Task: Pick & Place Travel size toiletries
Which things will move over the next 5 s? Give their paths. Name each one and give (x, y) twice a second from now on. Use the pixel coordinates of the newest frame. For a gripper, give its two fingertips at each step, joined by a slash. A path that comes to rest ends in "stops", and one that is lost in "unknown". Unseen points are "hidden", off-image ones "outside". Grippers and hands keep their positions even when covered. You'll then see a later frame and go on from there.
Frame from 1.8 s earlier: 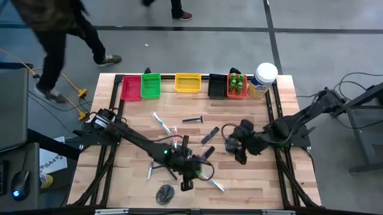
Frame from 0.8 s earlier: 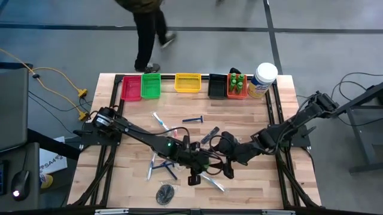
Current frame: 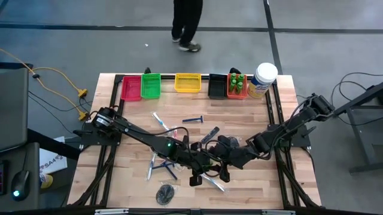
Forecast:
small green bottle: (208, 165) (209, 164) (211, 163) (226, 144) (242, 126) (249, 105) (243, 91) (237, 87) (235, 87) stops
robot's left gripper: (209, 166)/(209, 170) (211, 165)/(211, 169) (211, 167)/(211, 172) (204, 157)/(206, 168) (193, 141)/(198, 151) (181, 130)/(187, 138) (168, 118)/(174, 126) (167, 108)/(172, 116) (168, 111)/(172, 119) stops
robot's right gripper: (205, 168)/(206, 157) (206, 168)/(206, 162) (206, 168)/(206, 164) (213, 161)/(213, 157) (237, 129)/(238, 126) (247, 103)/(250, 101) (241, 87)/(245, 86) (233, 85)/(236, 85) (233, 85)/(237, 85) (233, 87)/(237, 87) (232, 88)/(236, 89)

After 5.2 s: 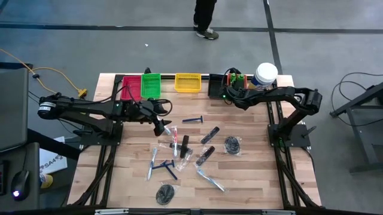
robot's left gripper: (168, 113)/(172, 121) (168, 112)/(171, 121) (166, 112)/(170, 121) (160, 109)/(165, 117) (151, 104)/(157, 111) (152, 106)/(157, 113) (154, 111)/(157, 119) stops
robot's right gripper: (231, 89)/(236, 90) (230, 87)/(237, 88) (234, 93)/(240, 93) (238, 112)/(243, 111) (239, 129)/(243, 127) (237, 138)/(243, 138) (230, 141)/(241, 141) (228, 144)/(238, 144) (232, 144)/(235, 144) (233, 144)/(233, 144) (230, 138)/(231, 138)

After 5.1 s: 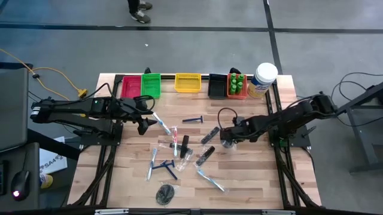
round black item in plastic wrap: (227, 140) (214, 127) (214, 102) (215, 89) stops
robot's left gripper: (154, 113)/(157, 122) (154, 113)/(158, 121) (155, 111)/(159, 118) (157, 108)/(162, 115) (158, 107)/(162, 114) (158, 107)/(162, 114) (157, 111)/(161, 117) (157, 129)/(159, 136) (151, 154)/(154, 161) (158, 169)/(164, 176) (159, 180)/(167, 186)
robot's right gripper: (230, 137)/(230, 137) (217, 126)/(217, 126) (214, 99)/(214, 99) (219, 87)/(219, 87) (219, 85)/(219, 85) (218, 85)/(219, 85) (216, 86)/(220, 84) (220, 96)/(225, 94) (222, 113)/(227, 111) (225, 119)/(229, 115) (226, 119)/(230, 115)

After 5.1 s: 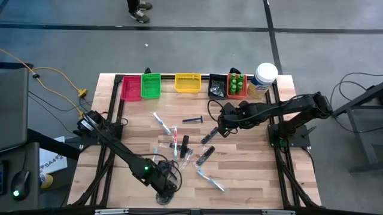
round black item in plastic wrap: (165, 194) (165, 194) (164, 194) (163, 195) (165, 190) (167, 174) (174, 143) (182, 124) (188, 119) (190, 119) (192, 119)
robot's left gripper: (160, 182)/(168, 188) (158, 185)/(167, 191) (158, 186)/(167, 192) (161, 188)/(164, 190) (161, 184)/(161, 184) (164, 166)/(164, 166) (174, 137)/(174, 137) (179, 117)/(179, 117) (184, 114)/(184, 114) (188, 115)/(188, 115) (186, 114)/(188, 118)
robot's right gripper: (226, 119)/(230, 115) (226, 119)/(230, 115) (225, 119)/(229, 115) (225, 118)/(229, 114) (226, 118)/(229, 114) (210, 134)/(212, 130) (195, 133)/(197, 128) (194, 127)/(197, 121) (189, 124)/(194, 114) (190, 121)/(192, 117) (191, 120)/(192, 119)

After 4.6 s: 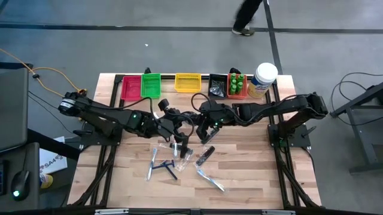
round black item in plastic wrap: (190, 119) (193, 119) (208, 99) (215, 88) stops
robot's left gripper: (188, 115)/(188, 115) (184, 112)/(187, 119) (164, 101)/(170, 110) (158, 101)/(164, 109) (158, 102)/(164, 110) (158, 104)/(163, 113) (158, 106)/(163, 114) (155, 106)/(161, 114) (152, 111)/(158, 118) (162, 118)/(160, 126) (159, 120)/(155, 127)
robot's right gripper: (190, 120)/(191, 118) (193, 120)/(193, 119) (206, 101)/(207, 101) (217, 86)/(218, 86) (217, 85)/(218, 85) (214, 86)/(220, 84) (215, 86)/(223, 84) (218, 87)/(225, 86) (215, 107)/(221, 104) (216, 121)/(220, 115) (218, 122)/(221, 115)

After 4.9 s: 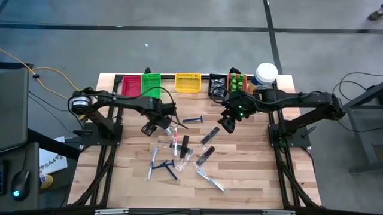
wrapped blue and white toothbrush: (162, 123) (162, 123) (162, 123) (163, 122) (163, 121) (175, 100) (183, 90) (185, 90) stops
robot's left gripper: (161, 121)/(156, 127) (160, 117)/(155, 123) (158, 114)/(153, 120) (156, 117)/(154, 119) (151, 121)/(151, 121) (166, 109)/(166, 109) (178, 98)/(178, 98) (180, 100)/(180, 100) (182, 102)/(182, 103) stops
robot's right gripper: (218, 122)/(221, 115) (218, 122)/(221, 115) (217, 121)/(221, 115) (217, 121)/(220, 115) (216, 120)/(220, 114) (205, 110)/(209, 103) (189, 95)/(194, 88) (185, 96)/(187, 89) (183, 95)/(184, 88) (182, 96)/(183, 91) (182, 94)/(182, 94)

